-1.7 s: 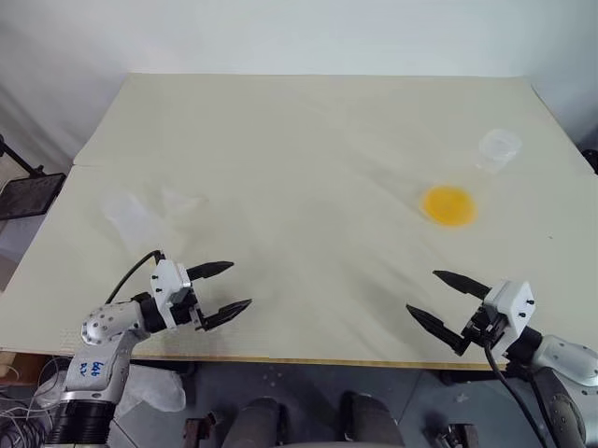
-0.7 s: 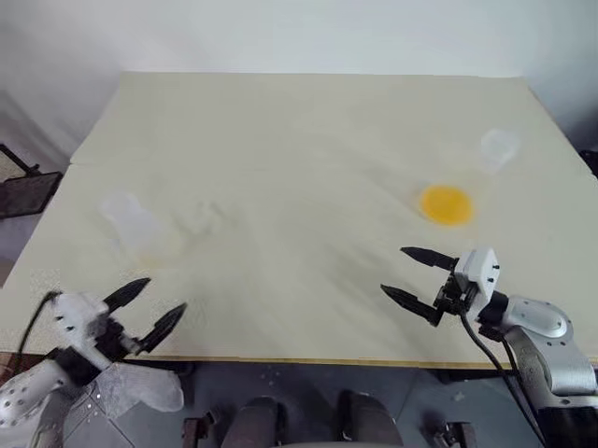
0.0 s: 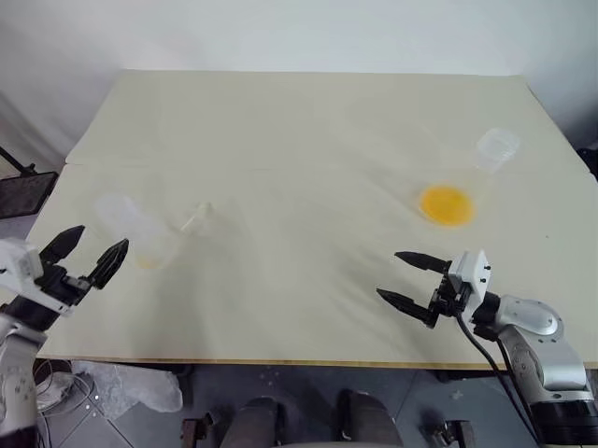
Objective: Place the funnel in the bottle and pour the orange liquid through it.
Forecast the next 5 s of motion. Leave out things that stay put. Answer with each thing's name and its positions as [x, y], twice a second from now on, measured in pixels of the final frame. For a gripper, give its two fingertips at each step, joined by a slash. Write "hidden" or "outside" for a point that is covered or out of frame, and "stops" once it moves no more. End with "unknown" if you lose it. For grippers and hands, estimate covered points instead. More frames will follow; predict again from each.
frosted plastic bottle: [139, 229] [139, 229] [143, 216] [194, 196] [295, 207] [342, 225] [348, 222] [349, 220] [347, 218] [344, 218] [339, 217]
left gripper: [85, 226]/[128, 239] [108, 214]/[136, 226] [126, 194]/[145, 208] [185, 172]/[201, 194] [299, 181]/[305, 208] [355, 198]/[358, 230] [360, 196]/[366, 234] [359, 194]/[367, 232] [348, 190]/[358, 227] [296, 184]/[312, 219] [212, 188]/[238, 218]
right gripper: [394, 254]/[376, 289] [398, 257]/[378, 292] [403, 258]/[382, 293] [415, 258]/[394, 294] [437, 256]/[413, 292] [455, 252]/[426, 286] [458, 253]/[427, 287] [460, 250]/[427, 284] [460, 246]/[427, 280] [458, 245]/[426, 279] [450, 242]/[422, 278]

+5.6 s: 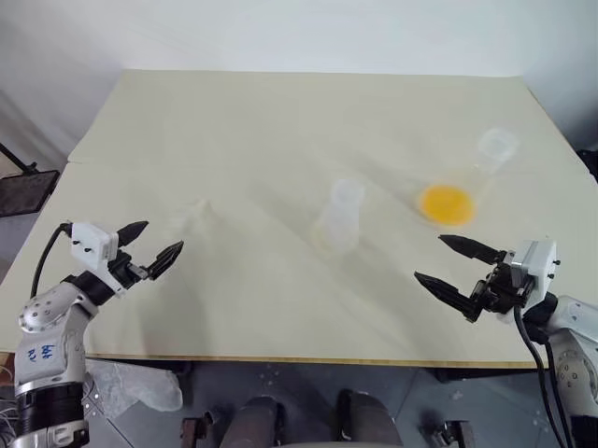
clear funnel: [196, 217] [199, 217] [202, 217] [210, 217] [213, 215] [205, 216] [209, 216] stops
left gripper: [149, 221]/[184, 241] [176, 223]/[205, 245] [202, 222]/[228, 245] [216, 222]/[228, 232] [221, 218]/[223, 220] [238, 189]/[239, 192] [194, 216]/[213, 234] [192, 227]/[220, 250] [208, 220]/[237, 242] [213, 215]/[238, 232] [220, 221]/[229, 228]
right gripper: [438, 236]/[414, 273] [444, 243]/[418, 279] [448, 246]/[421, 280] [449, 243]/[420, 276] [451, 239]/[420, 273] [449, 233]/[419, 268] [447, 236]/[416, 271] stops

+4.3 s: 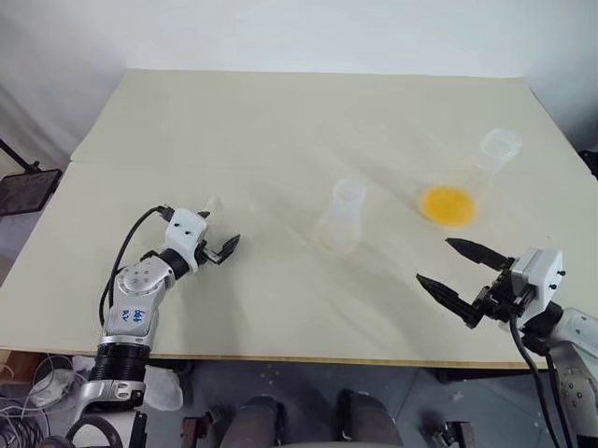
clear funnel: [210, 216] [212, 215] [211, 213] [199, 210] [184, 200] [184, 201] [200, 208] [216, 194] [261, 171] [316, 158] [335, 168]
left gripper: [210, 212]/[241, 234] [217, 219]/[233, 230] [218, 225]/[221, 227] [192, 231]/[194, 233] [187, 212]/[202, 220] [154, 201]/[194, 216] [192, 205]/[215, 214] [218, 189]/[226, 192] [262, 167]/[263, 171] [311, 156]/[312, 160] [330, 164]/[329, 168]
right gripper: [446, 240]/[416, 274] [446, 238]/[416, 273] [446, 237]/[417, 272] [446, 236]/[417, 272] [446, 234]/[417, 270] [443, 230]/[416, 266] [444, 234]/[416, 270] [446, 233]/[417, 269] [451, 227]/[421, 265] [457, 221]/[425, 261] [456, 223]/[423, 262]

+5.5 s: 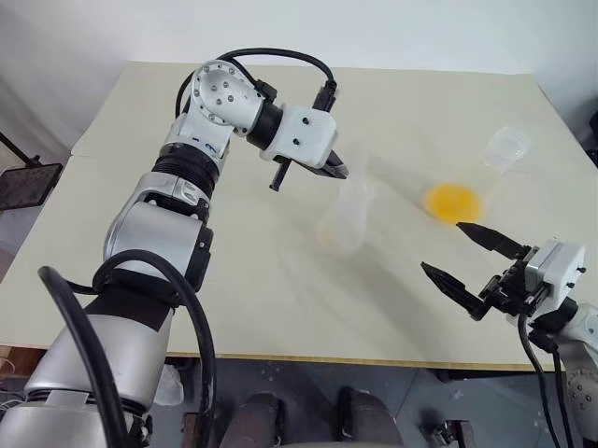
clear plastic carafe: [476, 178] [476, 178] [476, 178] [470, 177] [470, 177] [469, 177] [466, 175] [463, 175] [459, 164] [448, 143] [441, 133]
orange liquid: [453, 203] [453, 203] [453, 203] [449, 203] [449, 203] [448, 202] [445, 201] [443, 200] [439, 191] [434, 177] [447, 147]
left gripper: [349, 173]/[347, 177] [351, 175]/[338, 199] [369, 140]/[343, 194] [279, 156]/[289, 200] [261, 210]/[272, 249] [260, 205]/[273, 246] [264, 207]/[278, 249] [263, 208]/[278, 249] [269, 204]/[282, 247] [284, 198]/[293, 240] [293, 196]/[301, 237]
right gripper: [456, 224]/[420, 262] [456, 231]/[420, 267] [465, 231]/[427, 268] [538, 228]/[479, 246] [564, 208]/[504, 219] [535, 179]/[485, 188] [516, 154]/[473, 163] [504, 145]/[465, 152] [487, 132]/[452, 138] [462, 107]/[427, 127] [428, 104]/[400, 140]

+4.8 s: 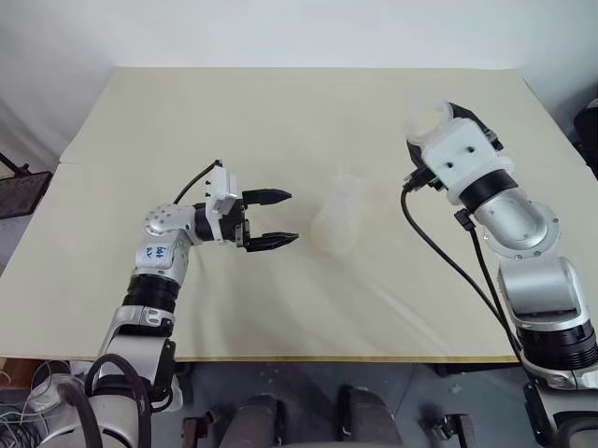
clear plastic carafe: [439, 133] [440, 131] [425, 125] [420, 120] [419, 113] [420, 109] [422, 109] [424, 109] [424, 106] [424, 102] [420, 100]
orange liquid: hidden [444, 146] [429, 143] [419, 136] [418, 128] [419, 127] [418, 131] [392, 161] [365, 194] [340, 221] [334, 230]
right gripper: [439, 103]/[407, 133] [412, 107]/[389, 150] [385, 116]/[373, 162] [374, 121]/[367, 167] [373, 116]/[368, 161] [370, 115]/[368, 160] [371, 119]/[371, 162] stops

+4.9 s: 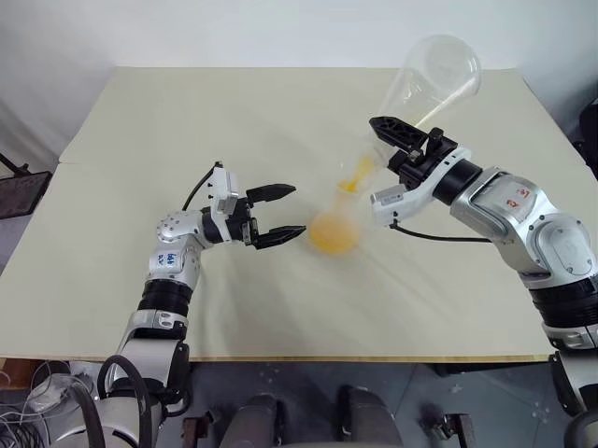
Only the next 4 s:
clear plastic carafe: [421, 100] [416, 101] [418, 99] [439, 107] [459, 156] [471, 190] [476, 189] [480, 191] [485, 192]
left gripper: [296, 189]/[306, 227] [296, 189]/[306, 227] [299, 187]/[310, 226] [302, 184]/[312, 223] [296, 187]/[306, 226] [290, 192]/[300, 230] [286, 196]/[298, 233] [270, 204]/[283, 240] [247, 217]/[256, 254]
right gripper: [369, 120]/[376, 161] [363, 126]/[373, 164] [367, 121]/[373, 161] [406, 91]/[387, 133] [465, 125]/[432, 144] [506, 156]/[463, 159] [526, 138]/[475, 144] [506, 156]/[463, 178] [448, 253]/[425, 295]

